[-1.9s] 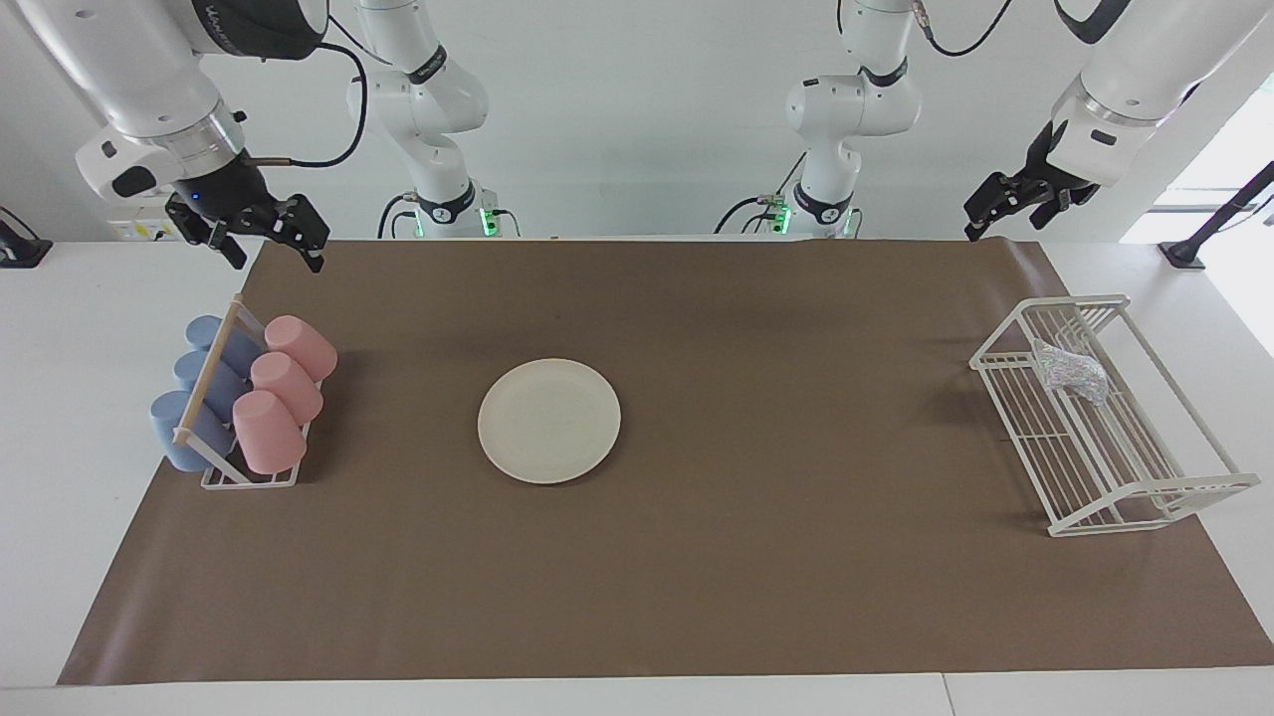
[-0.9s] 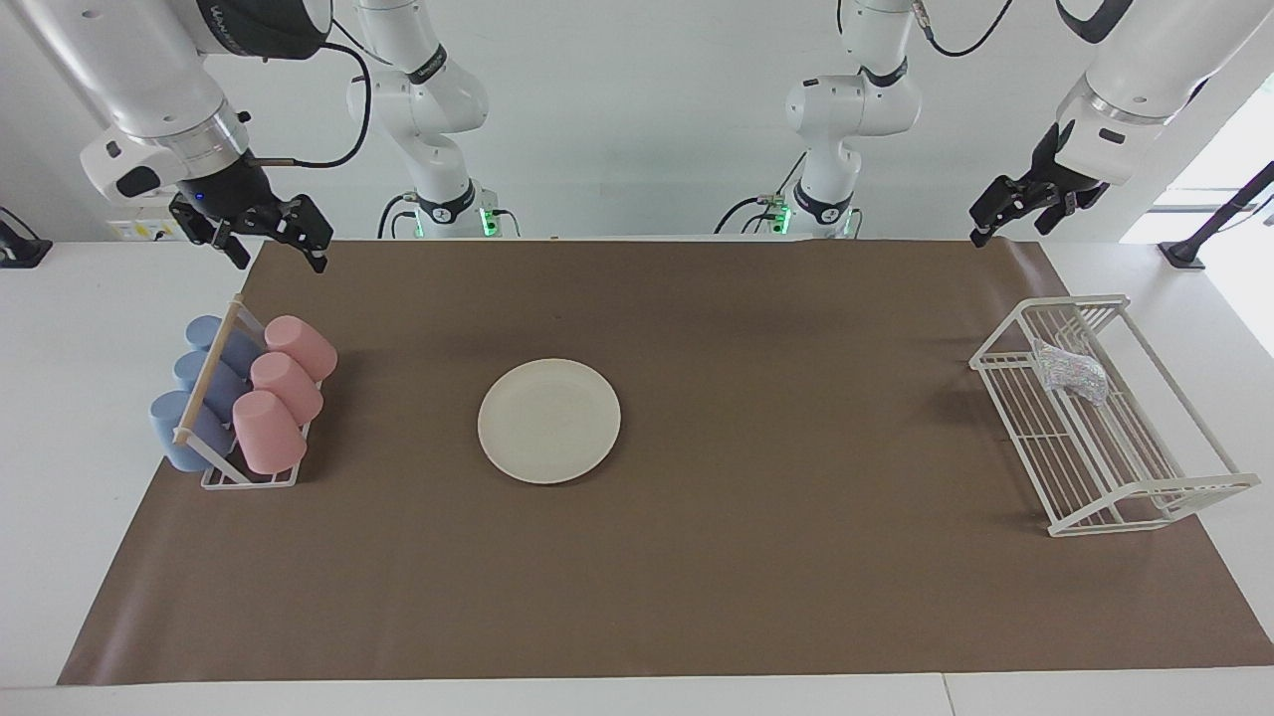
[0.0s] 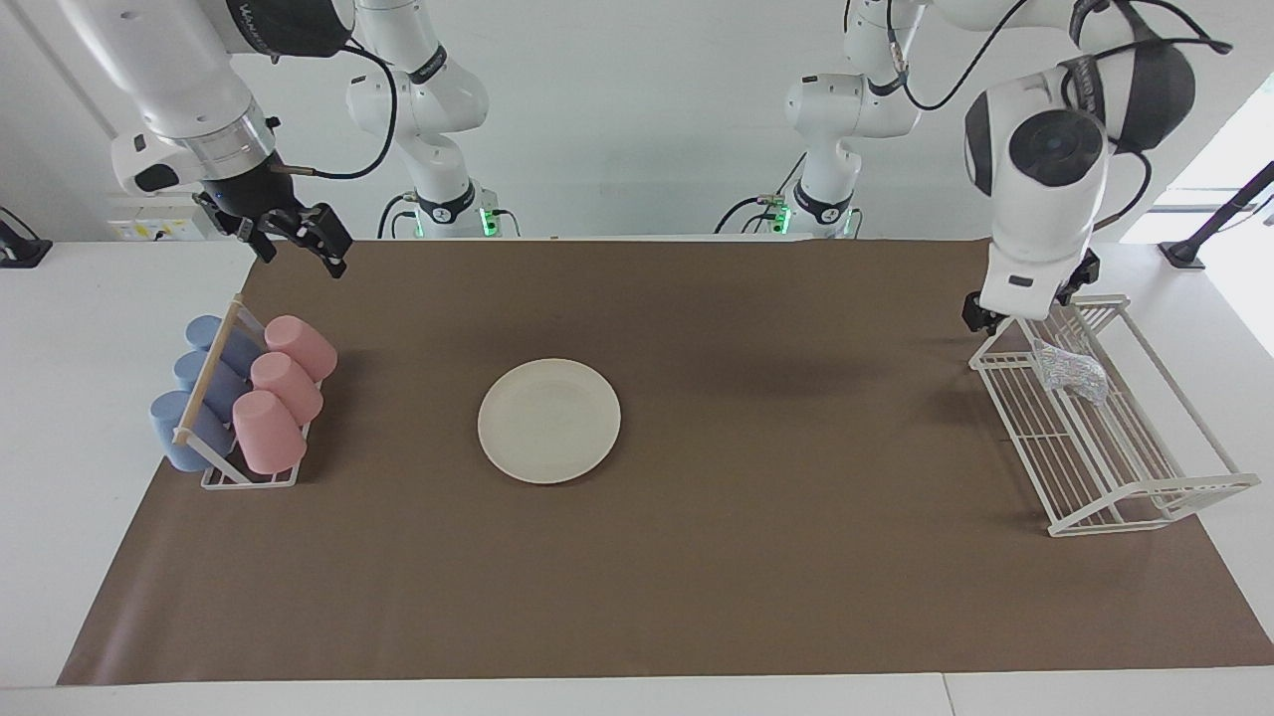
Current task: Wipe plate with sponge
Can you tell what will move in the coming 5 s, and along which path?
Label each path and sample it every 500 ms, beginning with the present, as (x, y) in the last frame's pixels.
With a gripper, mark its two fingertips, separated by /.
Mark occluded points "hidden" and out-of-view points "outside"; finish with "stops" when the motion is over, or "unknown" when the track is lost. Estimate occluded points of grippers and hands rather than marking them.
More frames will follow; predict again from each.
silver mesh sponge: (1071, 372) (1071, 372) (1071, 372) (1071, 372) (1073, 369) (1047, 352) (928, 315) (819, 278) (714, 251) (660, 218) (646, 188)
robot's left gripper: (993, 328)/(1060, 299) (1022, 396)/(1089, 372) (1033, 397)/(1098, 375) (1036, 391)/(1097, 371) (1046, 387)/(1084, 375) (1060, 376)/(1064, 375) (941, 326)/(944, 324) (845, 277)/(846, 277) (747, 257)/(748, 258) (672, 222)/(673, 224) (664, 192)/(664, 195)
robot's right gripper: (272, 259)/(338, 273) (308, 242)/(359, 273) (385, 211)/(412, 260) (426, 204)/(436, 256) (451, 199)/(462, 251) (451, 199)/(462, 251) (451, 199)/(462, 251) (455, 198)/(467, 249) (460, 196)/(472, 247) (503, 194)/(522, 242) (557, 172)/(584, 214)

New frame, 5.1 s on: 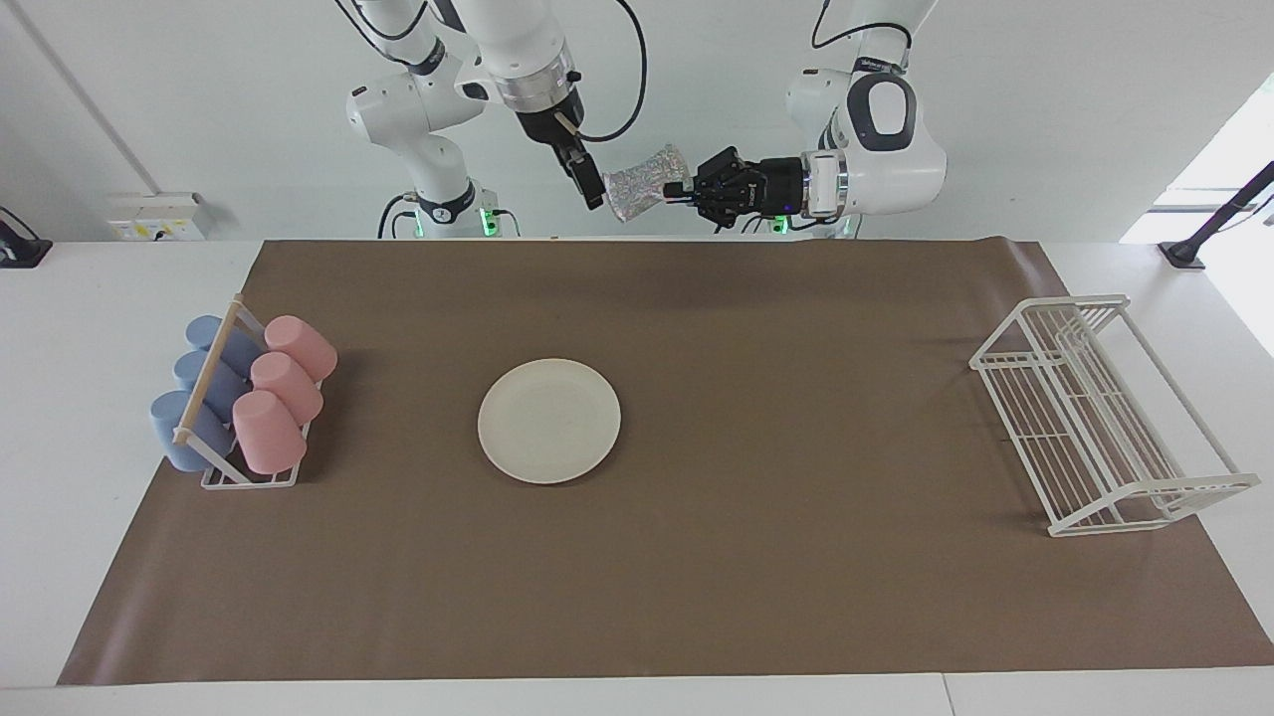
silver mesh sponge: (645, 183) (645, 182) (645, 177) (645, 174) (645, 172) (634, 178) (601, 232) (573, 342) (570, 399) (548, 419) (532, 429)
robot's left gripper: (665, 191)/(665, 193) (664, 189)/(664, 191) (664, 186)/(664, 189) (662, 183)/(662, 185) (661, 180)/(661, 183) (666, 167)/(666, 197) (678, 167)/(681, 212) (695, 187)/(706, 227) (731, 207)/(749, 241) (768, 230)/(798, 257) (799, 244)/(839, 266)
robot's right gripper: (569, 165)/(597, 206) (610, 144)/(635, 186) (625, 161)/(643, 202) (636, 174)/(649, 200) (643, 185)/(647, 191) (641, 185)/(643, 189) (590, 233)/(593, 237) (579, 366)/(581, 370) (569, 409)/(571, 413) (550, 427)/(553, 430) (524, 436)/(526, 440)

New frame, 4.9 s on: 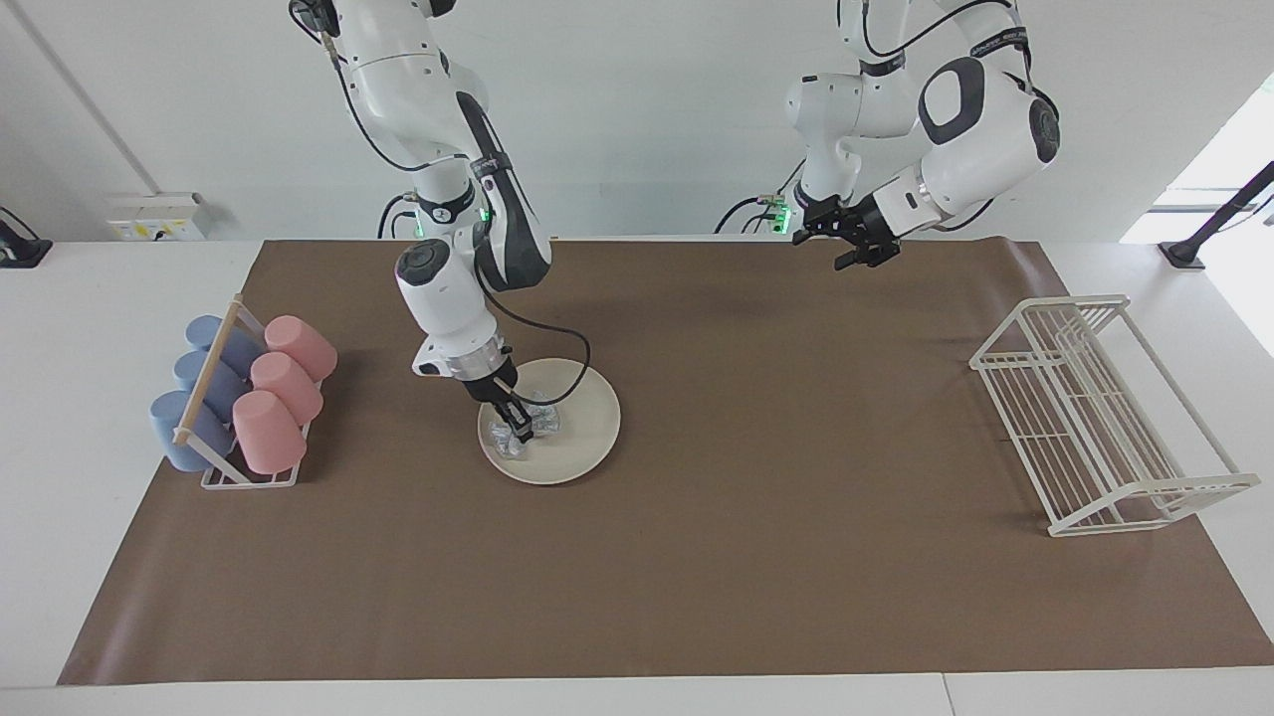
silver mesh sponge: (526, 432) (556, 421) (580, 413) (526, 435) (573, 414) (587, 397) (582, 332) (586, 243) (609, 218) (619, 207) (619, 207)
robot's left gripper: (794, 241)/(833, 265) (807, 247)/(848, 268) (815, 250)/(858, 270) (816, 255)/(859, 270) (818, 261)/(862, 276) (819, 262)/(862, 276) (819, 263)/(861, 275) (789, 239)/(811, 261) (762, 204)/(762, 235) (661, 197)/(667, 222) (645, 197)/(651, 214)
robot's right gripper: (523, 436)/(526, 440) (556, 427)/(559, 430) (579, 420)/(582, 423) (523, 443)/(526, 446) (566, 426)/(569, 429) (584, 416)/(587, 419) (585, 343)/(588, 347) (581, 241)/(585, 245) (617, 220)/(620, 224) stops

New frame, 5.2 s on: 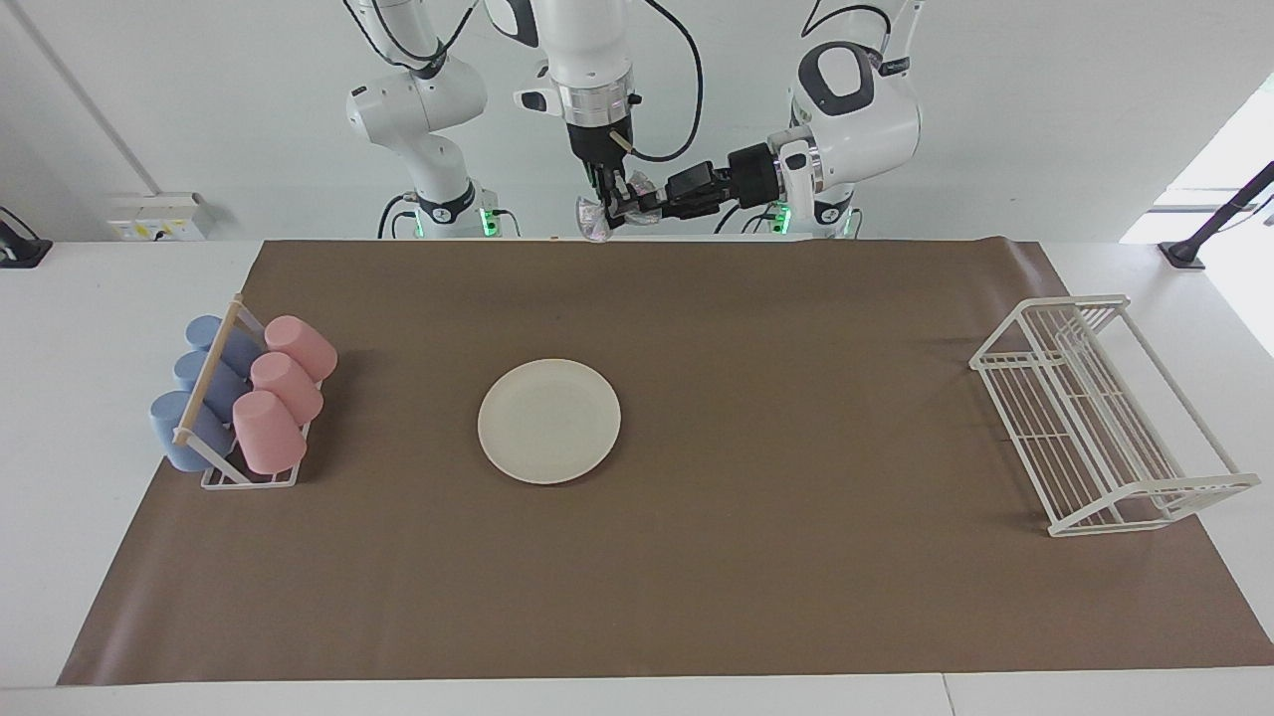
silver mesh sponge: (619, 207) (617, 209) (617, 209) (637, 225) (682, 228) (738, 219) (801, 239) (886, 266) (986, 287) (1086, 303) (1104, 345)
robot's left gripper: (639, 203)/(643, 213) (636, 209)/(637, 210) (639, 207)/(640, 208) (663, 230)/(664, 231) (708, 223)/(708, 224) (759, 216)/(760, 216) (800, 239)/(802, 239) (895, 263)/(898, 263) (990, 277)/(994, 276) (1101, 274)/(1106, 273) (1110, 333)/(1114, 332)
robot's right gripper: (613, 222)/(616, 227) (611, 222)/(615, 228) (532, 233)/(572, 263) (425, 268)/(486, 281) (358, 285)/(427, 282) (308, 284)/(383, 280) (263, 277)/(337, 274) (270, 279)/(342, 280) (279, 278)/(350, 278) (272, 273)/(344, 271) (261, 270)/(334, 270)

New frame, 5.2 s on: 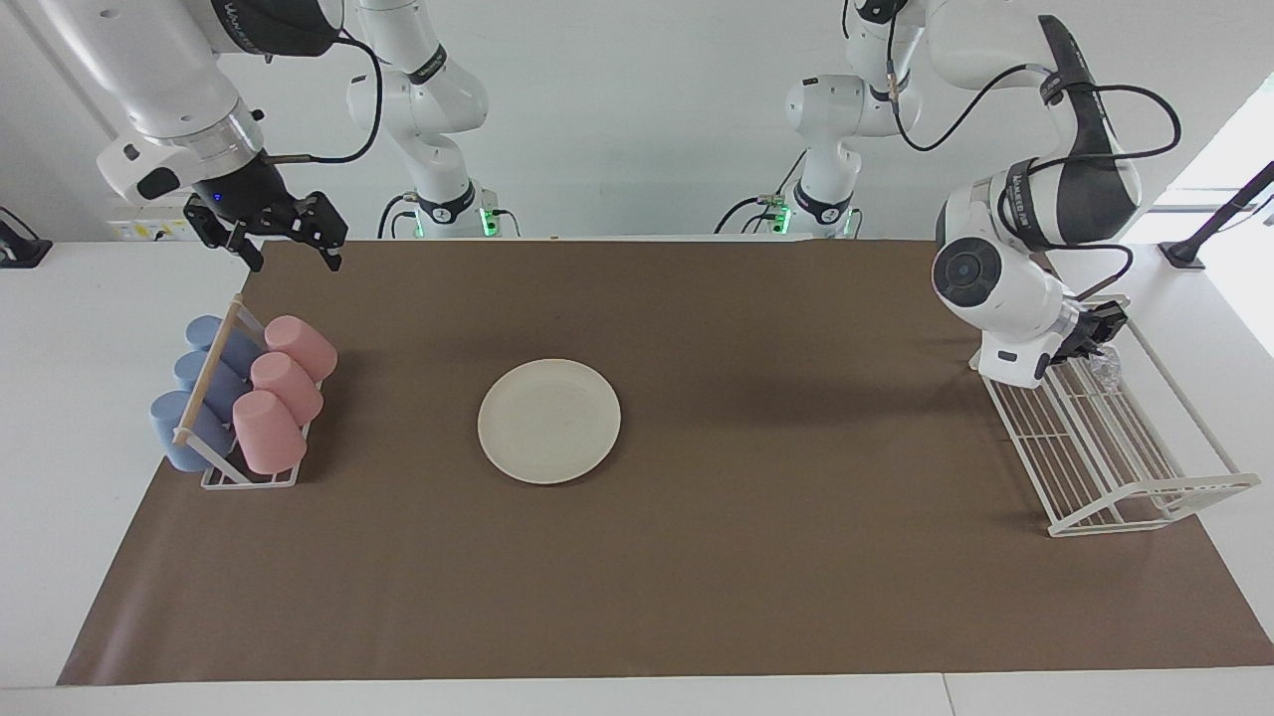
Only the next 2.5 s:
silver mesh sponge: (1101, 362) (1082, 371) (1078, 373) stops
robot's left gripper: (1094, 350)/(1098, 348) (1073, 365)/(1077, 363) (1059, 377)/(1087, 359) (1041, 385)/(1100, 347) (1004, 380)/(1061, 341) (987, 299)/(1042, 273)

